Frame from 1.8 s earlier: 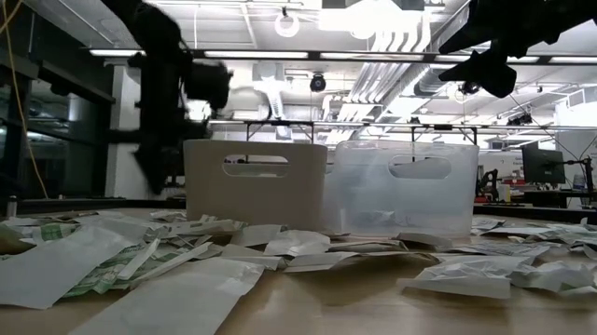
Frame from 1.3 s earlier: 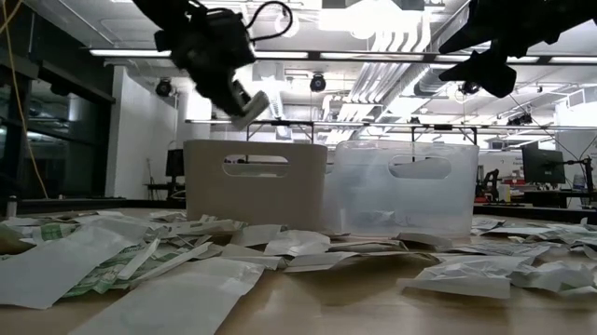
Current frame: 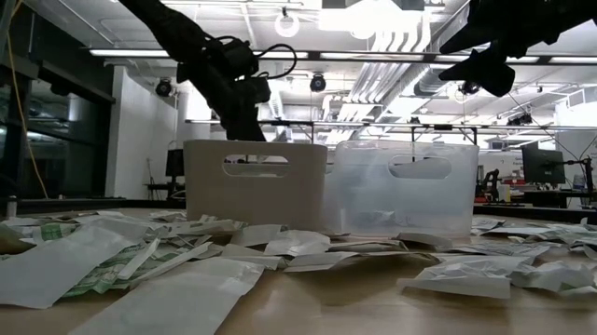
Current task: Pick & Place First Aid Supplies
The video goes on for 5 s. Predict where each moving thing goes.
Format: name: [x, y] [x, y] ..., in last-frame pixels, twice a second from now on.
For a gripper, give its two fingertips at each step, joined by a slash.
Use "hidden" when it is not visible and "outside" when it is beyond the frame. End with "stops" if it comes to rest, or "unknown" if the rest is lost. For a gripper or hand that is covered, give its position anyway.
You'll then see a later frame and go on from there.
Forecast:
white and tan bandage packet: [101, 216] [101, 216] [101, 216] [101, 216] [101, 216] [101, 216] [101, 216] [101, 216] [104, 203] [149, 175] [222, 144]
robot's left gripper: [268, 151]/[268, 151] [251, 150]/[250, 146] [172, 168]/[167, 166] [118, 190]/[108, 188] [119, 202]/[105, 204] [119, 208]/[103, 210] [125, 206]/[89, 211] [117, 224]/[87, 230] [96, 224]/[95, 224] [162, 182]/[161, 182] [261, 125]/[261, 125]

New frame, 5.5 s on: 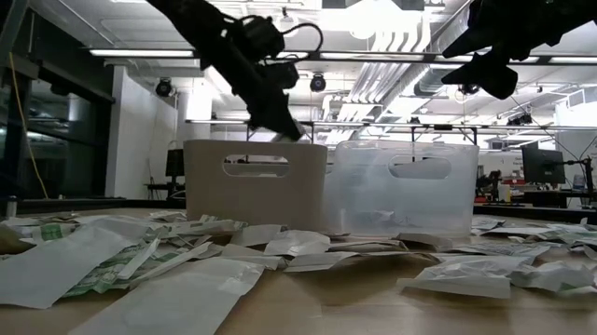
white bandage packet: [62, 220] [62, 220] [62, 220] [62, 220] [62, 220] [62, 220] [62, 220] [62, 220] [59, 219] [63, 213] [113, 178]
robot's left gripper: [298, 140]/[298, 140] [284, 150]/[287, 147] [212, 146]/[210, 145] [146, 164]/[142, 162] [84, 187]/[79, 187] [62, 193]/[64, 195] [73, 212]/[77, 215] [56, 222]/[56, 228] [47, 230]/[46, 231] [72, 215]/[72, 215] [119, 169]/[119, 169]

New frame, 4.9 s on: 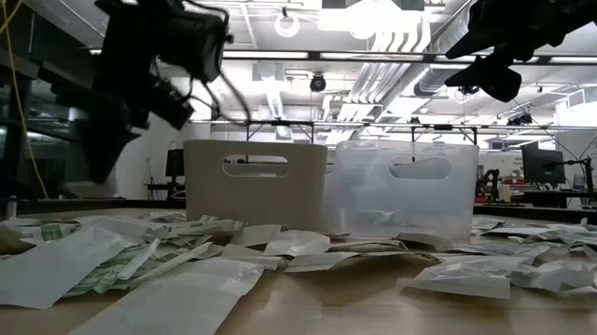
white bandage packet: [91, 188] [201, 139] hidden hidden hidden hidden hidden hidden hidden hidden hidden
robot's left gripper: [103, 180]/[103, 180] [205, 129]/[205, 129] [235, 144]/[235, 144] [240, 153]/[229, 157] [219, 151]/[210, 154] [189, 175]/[183, 176] [188, 191]/[186, 190] [188, 195]/[191, 188] [179, 214]/[184, 205] [184, 217]/[190, 206] [181, 215]/[184, 210]

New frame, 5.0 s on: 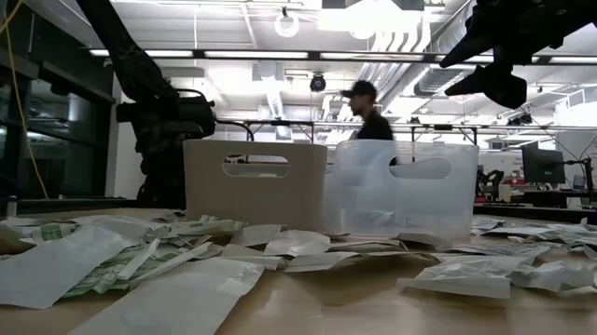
small white packet: [169, 215] [175, 215] [177, 209] [172, 204] [160, 198] [190, 178] [249, 148] [307, 119] hidden hidden hidden
robot's left gripper: [181, 215]/[184, 210] [181, 215]/[181, 214] [188, 197]/[188, 197] [179, 190]/[179, 190] [188, 169]/[188, 169] [221, 136]/[221, 136] [256, 97]/[256, 97] [299, 117]/[299, 117] [328, 148]/[328, 148] [332, 156]/[332, 156] [326, 160]/[334, 154]
robot's right gripper: [442, 68]/[446, 93] [443, 67]/[447, 93] [443, 67]/[447, 93] [443, 67]/[447, 93] [444, 69]/[448, 94] [444, 69]/[448, 94] [444, 69]/[447, 93] [442, 74]/[446, 95] [438, 85]/[447, 100] stops

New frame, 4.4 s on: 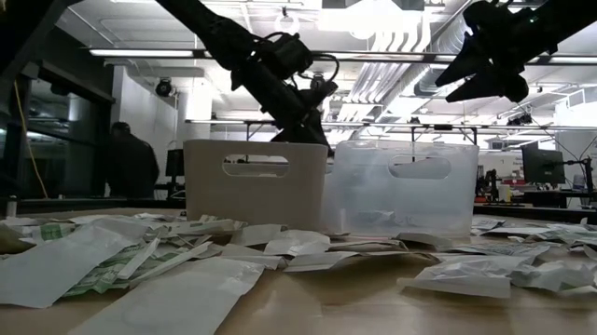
robot's left gripper: [330, 156]/[330, 156] [329, 161]/[336, 155] [277, 141]/[283, 136] [199, 156]/[201, 155] [183, 196]/[183, 193] [185, 205]/[186, 202] [185, 217]/[185, 215] [181, 217]/[181, 217] [177, 215]/[177, 215] [195, 170]/[195, 170] [232, 138]/[232, 138]

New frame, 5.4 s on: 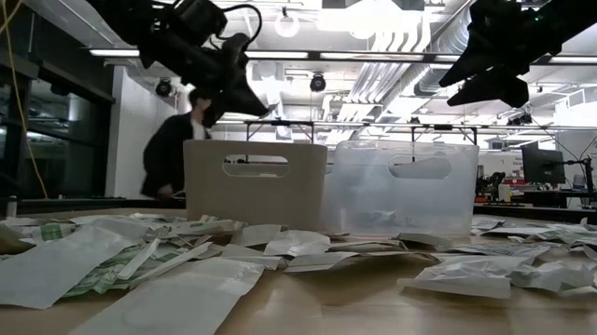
thin wrapped bandage: [268, 112] [307, 110] hidden hidden hidden hidden hidden hidden hidden hidden hidden
robot's left gripper: [267, 114]/[267, 114] [306, 114]/[306, 114] [336, 135]/[336, 135] [348, 160]/[348, 160] [344, 164]/[348, 161] [341, 149]/[350, 143] [275, 128]/[278, 126] [191, 138]/[190, 139] [146, 181]/[138, 180] [150, 200]/[144, 203] [148, 222]/[142, 223]
robot's right gripper: [441, 87]/[449, 104] [441, 88]/[449, 103] [441, 88]/[449, 103] [442, 89]/[449, 104] [445, 91]/[451, 106] [463, 90]/[462, 109] [475, 97]/[473, 117] [469, 100]/[471, 119] stops

